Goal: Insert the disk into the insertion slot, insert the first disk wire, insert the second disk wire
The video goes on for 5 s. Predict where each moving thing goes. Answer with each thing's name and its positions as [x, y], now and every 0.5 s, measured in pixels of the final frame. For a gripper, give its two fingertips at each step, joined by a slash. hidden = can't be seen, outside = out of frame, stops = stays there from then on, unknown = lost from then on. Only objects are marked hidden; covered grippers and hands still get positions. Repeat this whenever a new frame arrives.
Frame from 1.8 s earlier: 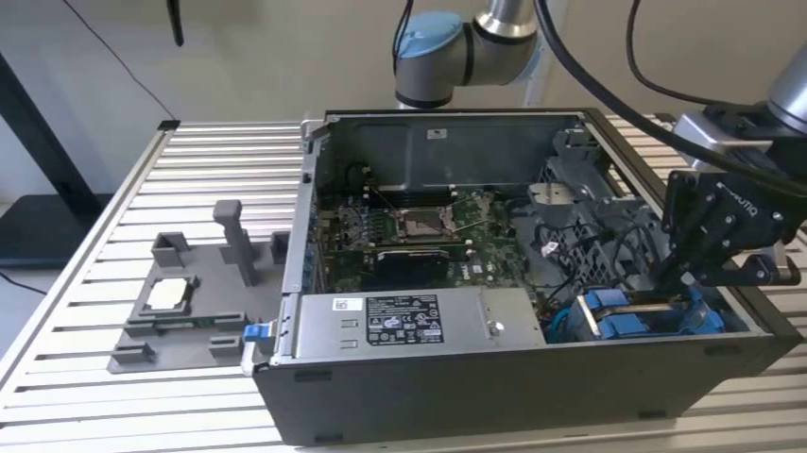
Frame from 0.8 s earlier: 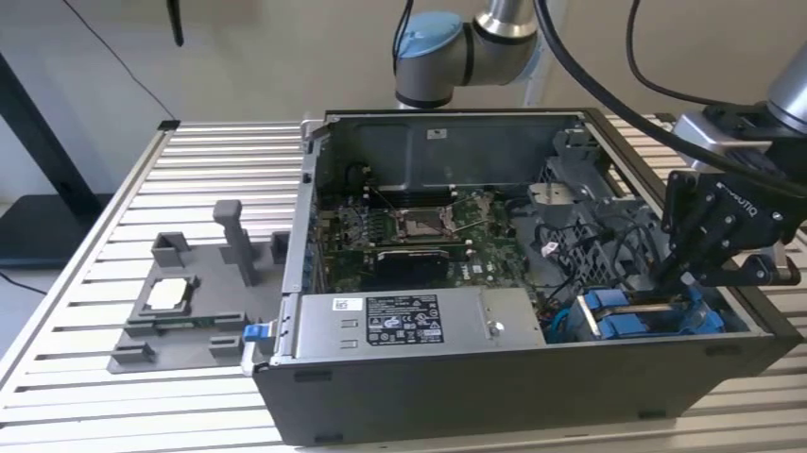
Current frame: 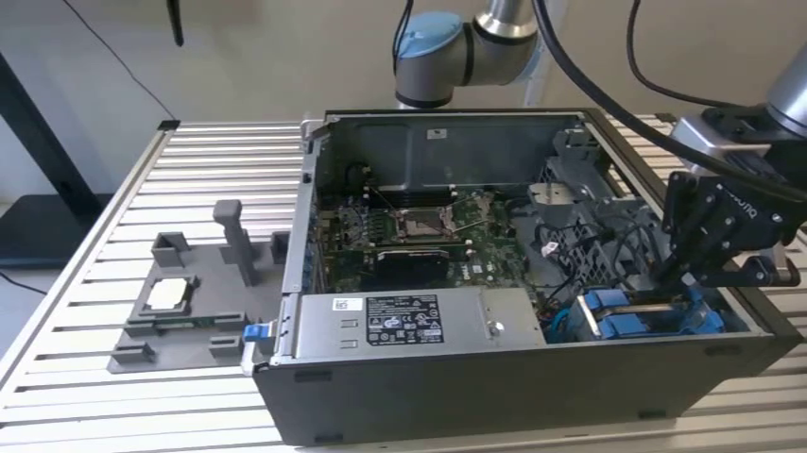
gripper: [661, 278]/[667, 286] [659, 282]/[664, 290] [658, 284]/[663, 291] [658, 283]/[663, 291] [657, 279]/[666, 292] [664, 269]/[674, 283] [669, 261]/[679, 275] [675, 252]/[685, 266] [680, 244]/[691, 258] [679, 241]/[689, 255] [668, 239]/[678, 253]

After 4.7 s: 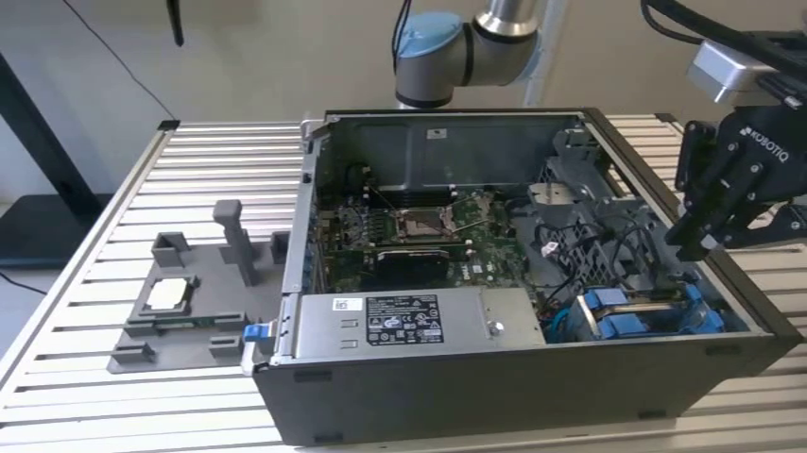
gripper: [674, 241]/[685, 254] [663, 239]/[674, 253] [652, 237]/[662, 251] [637, 233]/[646, 247] [621, 229]/[630, 242] [610, 226]/[619, 239] [607, 225]/[616, 238] [606, 225]/[614, 238] [604, 224]/[613, 237] stops

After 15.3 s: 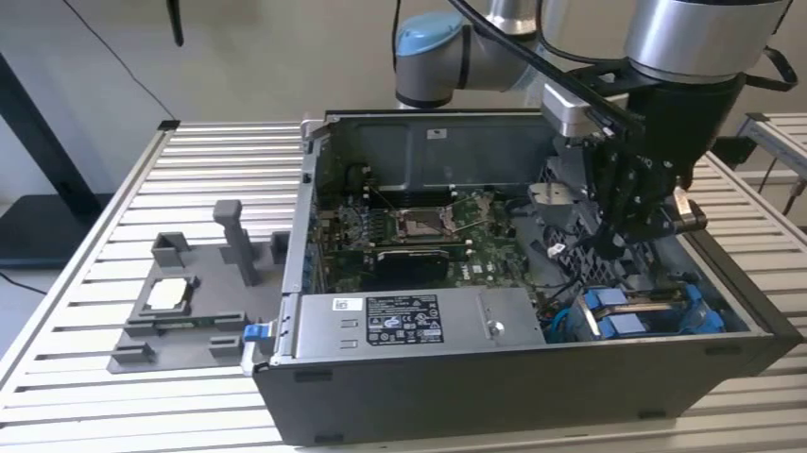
black disk cable with white tag: [577, 239] [580, 241] [585, 243] [589, 245] [592, 246] [595, 246] [598, 247] [599, 247] stops
gripper: [604, 246]/[608, 250] [606, 252]/[609, 256] [610, 257]/[614, 261] [616, 261]/[619, 266] [622, 265]/[626, 270] [627, 267]/[631, 272] [628, 267]/[631, 271] [629, 265]/[632, 269] [632, 266]/[635, 271] [637, 268]/[641, 272] [640, 271]/[644, 275]

